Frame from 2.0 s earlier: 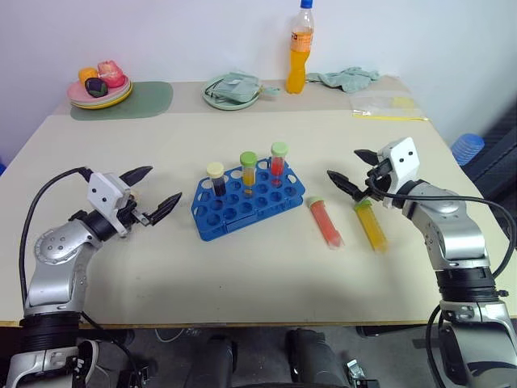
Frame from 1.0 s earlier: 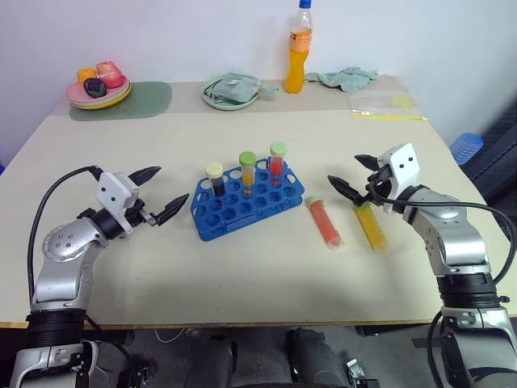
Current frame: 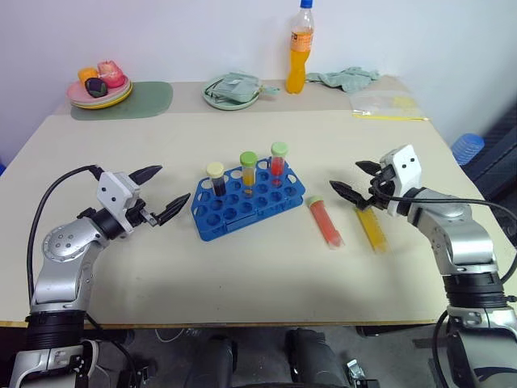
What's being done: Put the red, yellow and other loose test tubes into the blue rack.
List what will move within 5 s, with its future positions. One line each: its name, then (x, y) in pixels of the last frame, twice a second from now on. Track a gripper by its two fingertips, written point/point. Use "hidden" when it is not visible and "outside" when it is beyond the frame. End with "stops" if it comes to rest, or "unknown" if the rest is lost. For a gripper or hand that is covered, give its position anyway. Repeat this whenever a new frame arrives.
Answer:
red test tube with light green cap: (325, 222) (325, 222) (325, 222) (325, 222) (325, 222) (325, 222) (325, 222) (326, 206) (315, 151) (292, 160) (286, 168)
left gripper: (162, 167)/(191, 193) (174, 168)/(199, 199) (181, 183)/(200, 218) (187, 194)/(204, 231) (183, 192)/(201, 230) (183, 193)/(202, 230) (184, 192)/(205, 228) (184, 193)/(205, 229) (181, 184)/(202, 219) (174, 178)/(200, 210) (173, 179)/(198, 212)
right gripper: (330, 181)/(355, 162) (342, 179)/(369, 162) (326, 192)/(353, 178) (308, 192)/(336, 179) (301, 210)/(328, 198) (304, 219)/(329, 207) (313, 221)/(330, 213) (317, 209)/(331, 201) (305, 152)/(325, 146) (280, 161)/(301, 155) (273, 167)/(295, 157)

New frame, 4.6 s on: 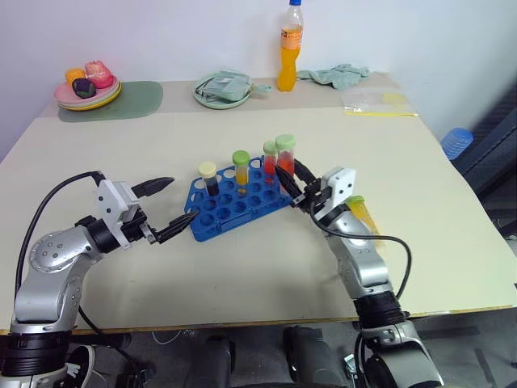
red test tube with light green cap: (286, 163) (286, 169) (285, 175) (285, 181) stops
yellow test tube with green cap: (365, 221) (365, 221) (365, 221) (365, 221) (365, 221) (365, 221) (367, 221) (365, 219) (357, 192) (333, 106) (252, 166)
left gripper: (174, 179)/(200, 211) (173, 180)/(197, 213) (172, 180)/(195, 214) (170, 182)/(195, 216) (178, 182)/(201, 215) (185, 182)/(207, 215) (191, 210)/(207, 247) (194, 213)/(207, 256) (191, 204)/(206, 246) (179, 191)/(199, 229) (170, 199)/(190, 233)
right gripper: (275, 165)/(293, 158) (273, 168)/(296, 156) (271, 171)/(298, 154) (279, 164)/(313, 145) (323, 183)/(346, 169) (366, 201)/(380, 194) (349, 212)/(370, 205) (349, 221)/(372, 210) (348, 194)/(365, 187) (316, 108)/(343, 105) (240, 171)/(260, 162)

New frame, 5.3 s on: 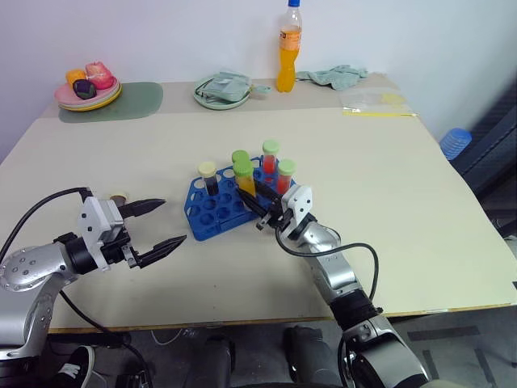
yellow test tube with green cap: (246, 185) (258, 176) (254, 180) (254, 184) (256, 191) (256, 190) (256, 190) (256, 190) (256, 190) (263, 188) (264, 188)
dark test tube with cream cap: (116, 217) (116, 217) (116, 217) (116, 217) (116, 216) (116, 215) (116, 215) (114, 214) (111, 209) (125, 170) (209, 177)
left gripper: (166, 201)/(187, 235) (166, 196)/(188, 232) (165, 196)/(187, 231) (161, 196)/(184, 230) (138, 191)/(158, 216) (103, 181)/(96, 181) (118, 206)/(111, 201) (130, 200)/(121, 195) (121, 203)/(114, 199) (119, 167)/(134, 167) (201, 171)/(215, 177)
right gripper: (237, 188)/(254, 179) (247, 178)/(265, 172) (243, 182)/(261, 176) (246, 188)/(266, 179) (267, 204)/(290, 176) (283, 212)/(290, 166) (273, 218)/(278, 172) (270, 219)/(277, 174) (269, 219)/(277, 176) (271, 217)/(281, 176) (288, 222)/(297, 184)

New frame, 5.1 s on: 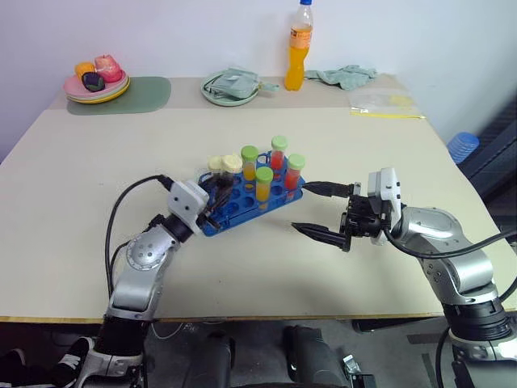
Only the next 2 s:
dark test tube with cream cap: (229, 181) (238, 186) (239, 188) (228, 189) (228, 197)
left gripper: (221, 174)/(234, 181) (230, 180)/(245, 188) (231, 183)/(246, 192) (220, 183)/(238, 192) (186, 190)/(210, 213)
right gripper: (292, 224)/(301, 186) (292, 220)/(303, 182) (292, 217)/(304, 178) (292, 214)/(304, 175) (299, 222)/(311, 187)

